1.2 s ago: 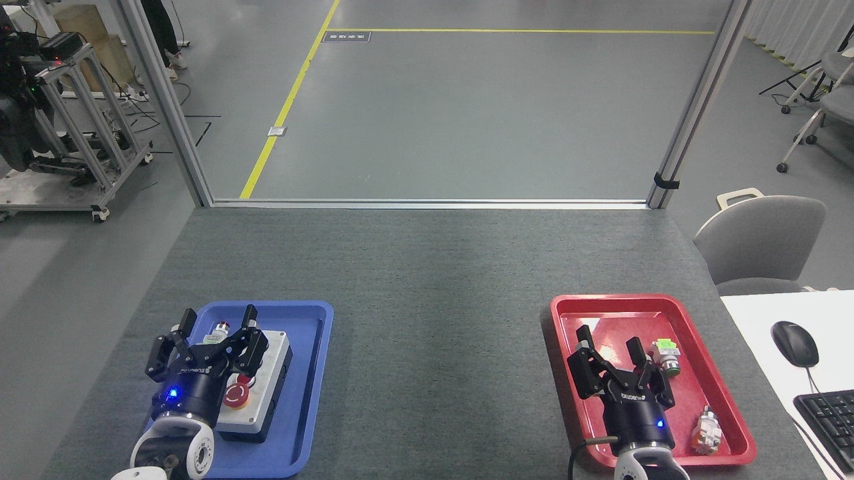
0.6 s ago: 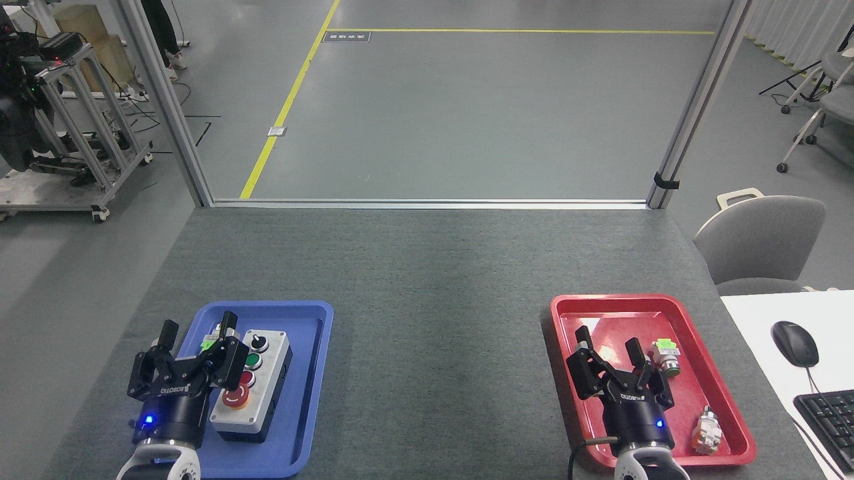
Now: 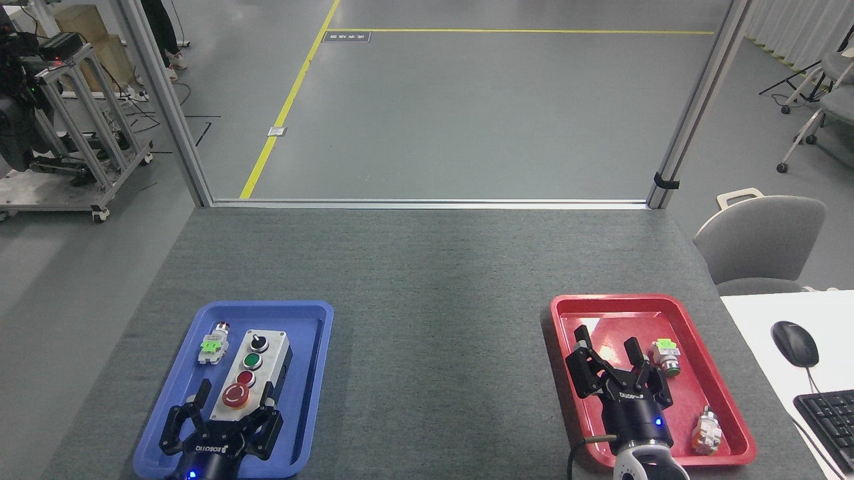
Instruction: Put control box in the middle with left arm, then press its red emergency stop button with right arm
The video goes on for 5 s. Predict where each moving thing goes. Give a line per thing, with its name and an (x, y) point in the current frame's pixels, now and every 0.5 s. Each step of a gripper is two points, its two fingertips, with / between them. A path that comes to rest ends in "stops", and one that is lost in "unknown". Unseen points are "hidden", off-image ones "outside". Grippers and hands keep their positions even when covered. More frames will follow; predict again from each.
grey control box with buttons: (251, 384) (251, 384) (251, 384) (259, 368) (257, 354) (287, 328) (381, 327) (448, 357) (463, 377) (451, 380) (435, 376)
robot's left gripper: (206, 377)/(263, 378) (201, 394)/(258, 394) (207, 396)/(262, 395) (230, 380)/(267, 379) (250, 371)/(250, 371) (246, 331)/(246, 331) (373, 328)/(373, 328) (441, 365)/(441, 365) (432, 375)/(478, 392) (389, 375)/(438, 396) (262, 356)/(315, 372)
robot's right gripper: (628, 335)/(581, 326) (632, 336)/(591, 322) (648, 343)/(616, 322) (665, 348)/(642, 323) (669, 336)/(646, 311) (669, 337)/(646, 312) (670, 328)/(647, 304) (655, 328)/(632, 307) (634, 323)/(590, 323) (635, 306)/(588, 313) (587, 303)/(543, 307)

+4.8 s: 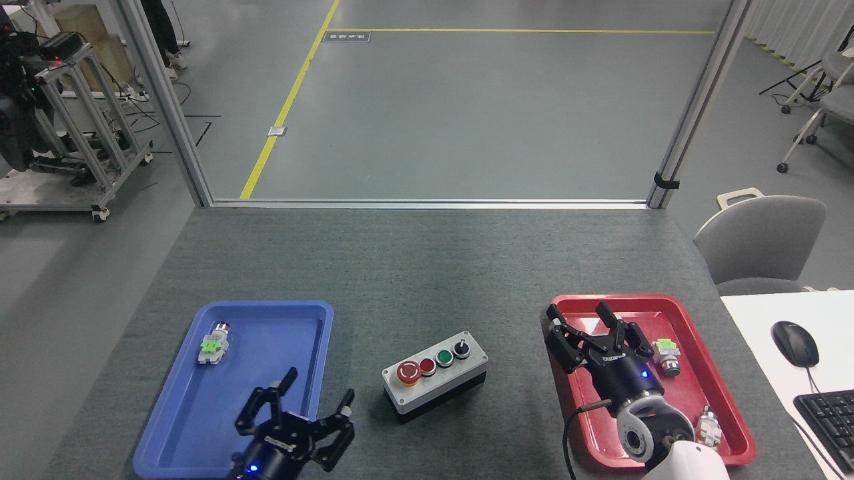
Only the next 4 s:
robot's left gripper: (300, 369)/(352, 387) (184, 318)/(241, 322) (149, 309)/(204, 302) (160, 316)/(213, 307) (163, 317)/(216, 308) (197, 344)/(247, 335) (205, 351)/(253, 340) stops
robot's right gripper: (598, 302)/(553, 306) (550, 276)/(536, 277) (396, 309)/(396, 309) (391, 340)/(391, 340) (396, 352)/(396, 352) (403, 357)/(393, 365) (481, 265)/(441, 265) (548, 303)/(496, 302) (595, 303)/(542, 298)

